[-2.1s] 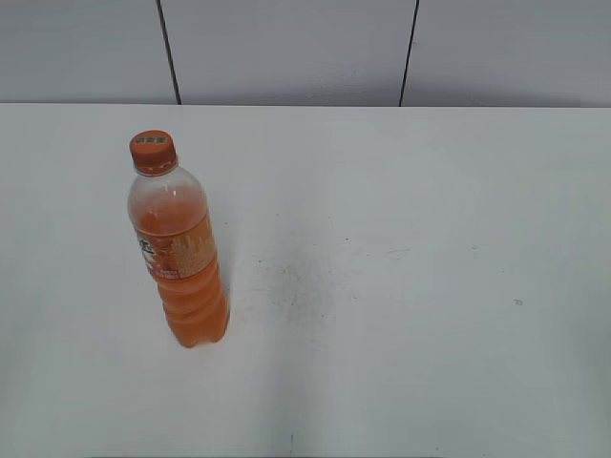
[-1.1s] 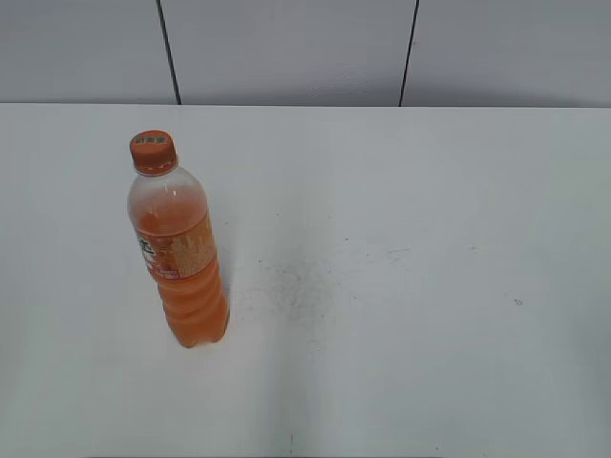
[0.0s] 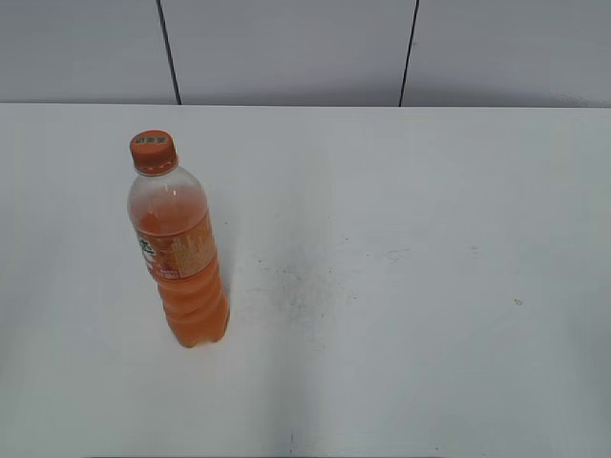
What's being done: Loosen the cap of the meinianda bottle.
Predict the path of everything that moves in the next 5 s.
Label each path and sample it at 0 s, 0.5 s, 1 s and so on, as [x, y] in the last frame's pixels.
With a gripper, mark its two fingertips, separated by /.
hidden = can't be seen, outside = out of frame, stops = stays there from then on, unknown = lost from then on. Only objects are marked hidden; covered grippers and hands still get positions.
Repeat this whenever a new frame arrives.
robot's left gripper: outside outside outside outside outside [24, 180]/[34, 195] [93, 214]/[105, 247] [125, 247]/[131, 288] [151, 258]/[158, 296] [179, 265]/[184, 303] [203, 275]/[209, 314]

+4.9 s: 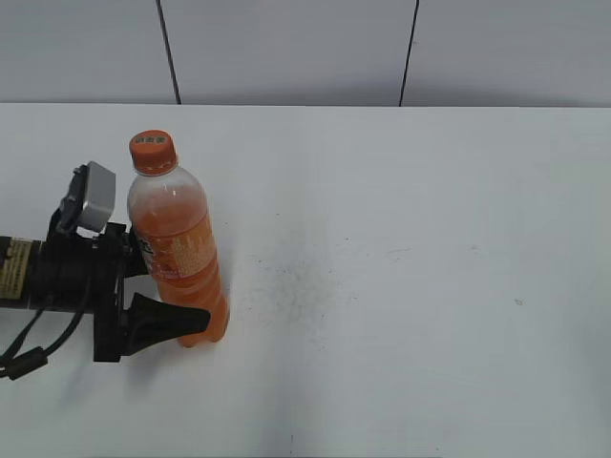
robot's left gripper: [201, 271]/[207, 311] [204, 276]/[209, 304] [205, 276]/[209, 305] [205, 267]/[210, 297] stops
robot's right gripper: outside outside outside outside [574, 96]/outside [275, 59]/[322, 37] [131, 129]/[184, 102] [133, 137]/[193, 122] [123, 142]/[186, 131] [118, 151]/[175, 140] [133, 151]/[165, 139]

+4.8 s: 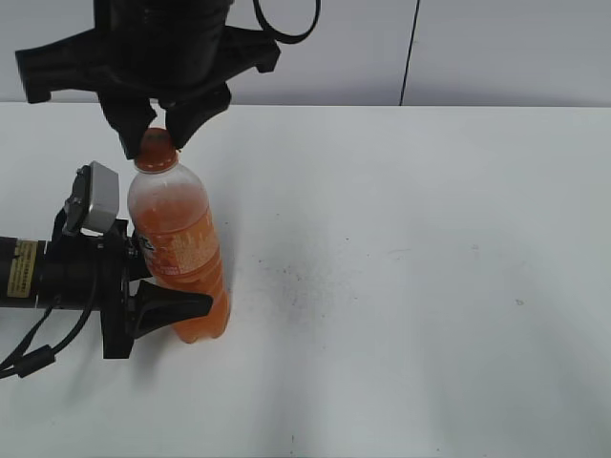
robot's right gripper: [131, 150]/[166, 142] [138, 156]/[154, 132] [146, 157]/[143, 129] [80, 94]/[147, 71] [111, 149]/[173, 133] [130, 154]/[166, 144] [127, 170]/[139, 143] [146, 158]/[141, 133] [105, 131]/[138, 86] [122, 149]/[188, 133] [120, 158]/[183, 141]

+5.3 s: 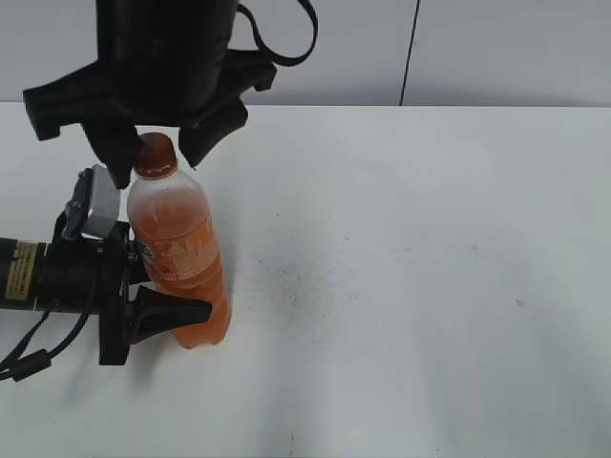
orange bottle cap: [154, 154] [154, 154] [155, 154] [150, 158] [152, 157] [154, 155] [154, 155] [155, 155] [148, 161] [143, 166] [145, 158]
robot's right gripper: [122, 178]/[182, 159] [124, 172]/[178, 155] [135, 168]/[170, 155] [153, 174]/[152, 143] [153, 172]/[146, 132] [84, 111]/[145, 67] [108, 133]/[190, 117] [125, 167]/[178, 154] [137, 172]/[163, 151] [142, 185]/[138, 154] [144, 183]/[143, 130]

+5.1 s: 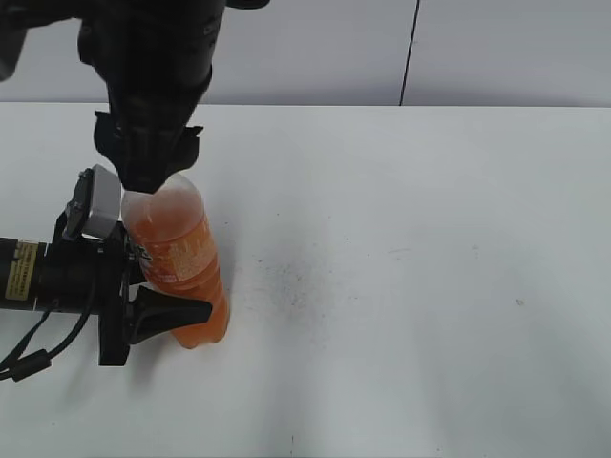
robot's right gripper: [142, 179]/[146, 119] [103, 101]/[180, 84] [111, 143]/[177, 128] [128, 153]/[164, 143] [131, 160]/[155, 137] [140, 157]/[139, 132] [132, 167]/[141, 119] [105, 123]/[166, 107] [123, 143]/[179, 125] [124, 163]/[177, 145] [139, 165]/[165, 144]

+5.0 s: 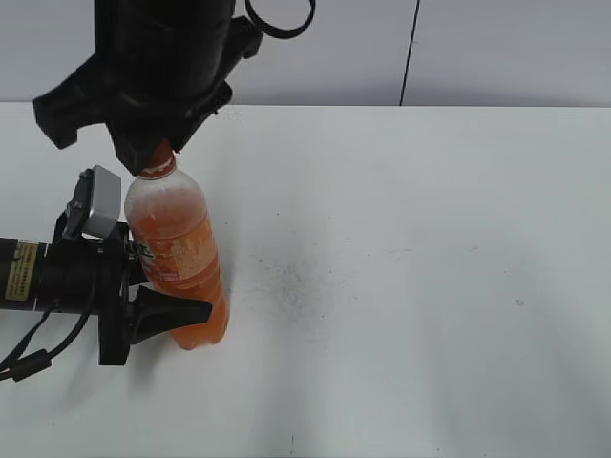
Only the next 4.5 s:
orange soda bottle: [177, 251] [177, 251] [177, 251] [177, 251] [177, 251] [177, 251] [177, 251] [176, 236] [176, 228] [174, 226]
orange bottle cap: [152, 153] [149, 153] [126, 132] [216, 50] [391, 46] [473, 177] [459, 258] [449, 261] [445, 268] [441, 273]
robot's left gripper: [204, 279]/[208, 308] [204, 279]/[208, 308] [204, 279]/[208, 309] [204, 280]/[208, 309] [204, 280]/[208, 309] [205, 279]/[208, 308] [205, 278]/[209, 307] [203, 261]/[211, 287] [200, 250]/[209, 276] [200, 251]/[209, 277]
robot's right gripper: [138, 164]/[166, 145] [156, 169]/[148, 138] [136, 167]/[129, 135] [177, 54]/[203, 33] [414, 22]/[440, 13] [459, 208]/[483, 204] [444, 264]/[466, 262] [434, 269]/[455, 266] [433, 274]/[453, 271] [420, 279]/[467, 272]

